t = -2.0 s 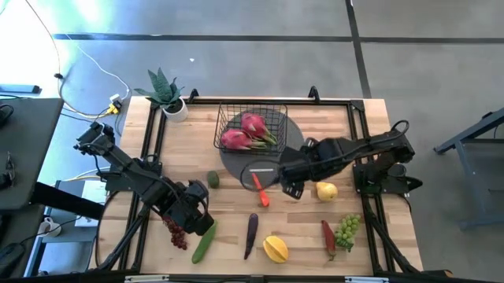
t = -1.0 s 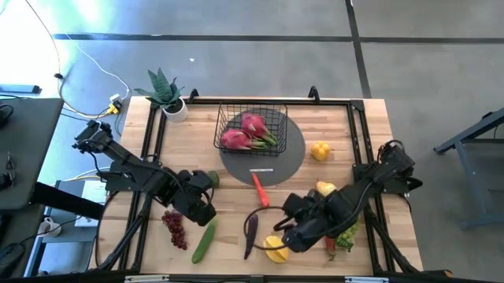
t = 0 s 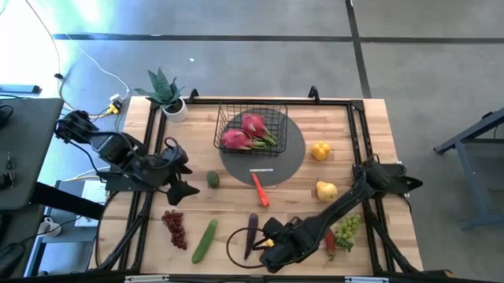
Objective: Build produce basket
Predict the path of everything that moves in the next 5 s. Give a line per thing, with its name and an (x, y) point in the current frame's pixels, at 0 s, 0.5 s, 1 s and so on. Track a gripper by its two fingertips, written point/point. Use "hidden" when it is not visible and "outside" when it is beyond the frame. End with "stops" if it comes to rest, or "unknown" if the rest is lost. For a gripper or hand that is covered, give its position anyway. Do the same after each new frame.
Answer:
yellow star fruit: (276, 249) (276, 249) (276, 249) (275, 249) (273, 245) (268, 221) (262, 183) (260, 158) (261, 147) (262, 136) (263, 134)
robot's left gripper: (192, 173)/(199, 191) (191, 171)/(198, 190) (191, 171)/(197, 190) (192, 171)/(197, 190) (192, 171)/(196, 191) (193, 166)/(198, 187) (194, 164)/(198, 186) (195, 150)/(204, 171) (194, 133)/(207, 152) (193, 124)/(207, 141) (191, 119)/(207, 134)
robot's right gripper: (271, 251)/(281, 238) (272, 255)/(282, 244) (273, 254)/(280, 247) (276, 250)/(277, 249) (276, 246)/(276, 246) (270, 226)/(270, 226) (265, 186)/(265, 186) (265, 149)/(265, 149) (266, 133)/(266, 133) stops

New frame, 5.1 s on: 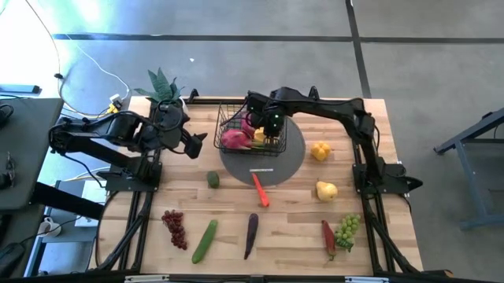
yellow star fruit: (263, 134) (265, 140) (267, 141) stops
robot's left gripper: (191, 119)/(207, 133) (191, 118)/(207, 133) (191, 118)/(207, 133) (192, 120)/(207, 136) (194, 122)/(207, 140) (194, 123)/(207, 142) (195, 125)/(206, 145) (196, 127)/(206, 147) (196, 128)/(207, 148) (195, 128)/(208, 146) (194, 129)/(209, 142)
robot's right gripper: (268, 136)/(268, 136) (268, 139)/(268, 139) (268, 141)/(268, 137) (265, 137)/(266, 131) (257, 134)/(259, 128) (266, 141)/(269, 134) (268, 142)/(271, 134) (266, 145)/(270, 137) (270, 142)/(273, 134) (299, 140)/(302, 131) (323, 139)/(327, 131)

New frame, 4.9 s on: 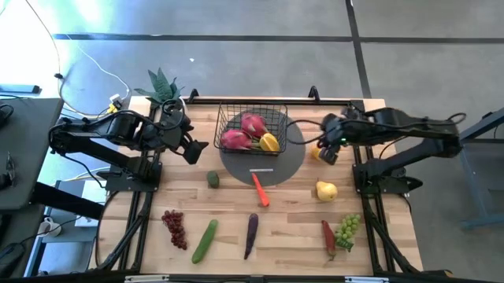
robot's left gripper: (194, 128)/(208, 143) (200, 139)/(216, 150) (197, 157)/(217, 162) (199, 166)/(220, 170) (200, 177)/(221, 175) (202, 177)/(222, 174) (202, 181)/(221, 178) (203, 179)/(221, 178) (206, 178)/(217, 181) (212, 178)/(220, 182) (229, 151)/(238, 156)

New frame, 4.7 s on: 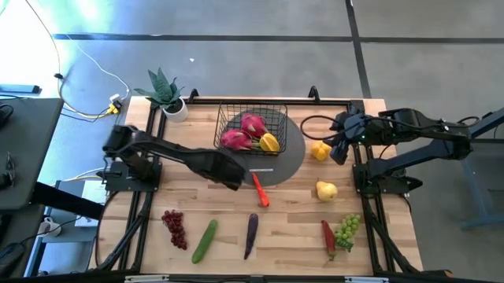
dark green avocado: hidden hidden (253, 123) (257, 106) (261, 103) (265, 114) (267, 120) (269, 124) stops
robot's left gripper: (217, 170)/(225, 175) (241, 140)/(249, 146) (253, 118)/(259, 125) (257, 102)/(262, 110) (261, 98)/(266, 105) (265, 112)/(271, 118) (269, 117)/(275, 124) (267, 115)/(275, 122) (257, 107)/(265, 115) (237, 107)/(245, 117) (230, 112)/(237, 122)
robot's right gripper: (324, 141)/(329, 130) (322, 141)/(328, 131) (316, 143)/(323, 134) (315, 140)/(323, 131) (315, 139)/(324, 132) (314, 139)/(324, 132) (314, 140)/(323, 134) (314, 142)/(323, 135) (315, 148)/(324, 142) (322, 153)/(333, 145) (327, 156)/(341, 149)

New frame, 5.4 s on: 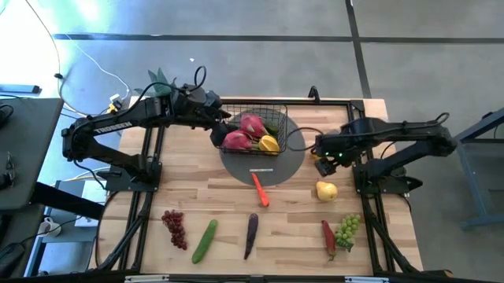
robot's right gripper: (327, 170)/(341, 162) (323, 181)/(336, 171) (319, 187)/(331, 178) (321, 190)/(333, 182) (314, 189)/(326, 181) (311, 188)/(322, 178) (317, 189)/(328, 179) (320, 192)/(330, 181) (325, 197)/(335, 187) stops

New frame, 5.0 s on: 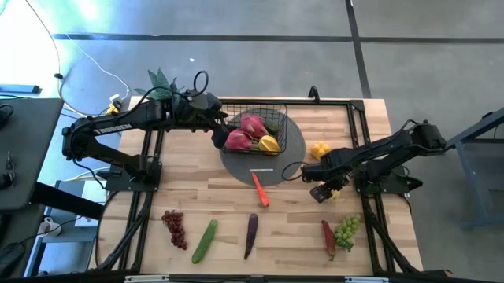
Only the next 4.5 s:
yellow pear: (329, 189) (327, 189) (323, 186) (310, 177) (289, 157) (275, 119) (269, 119) (269, 123) (270, 124) (272, 127)
robot's right gripper: (328, 197)/(336, 191) (324, 195)/(332, 189) (318, 193)/(326, 188) (303, 183)/(310, 178) (290, 164)/(297, 158) (276, 128)/(283, 121) (271, 125)/(277, 118) (272, 130)/(277, 123) (272, 130)/(280, 121) (274, 126)/(282, 116)

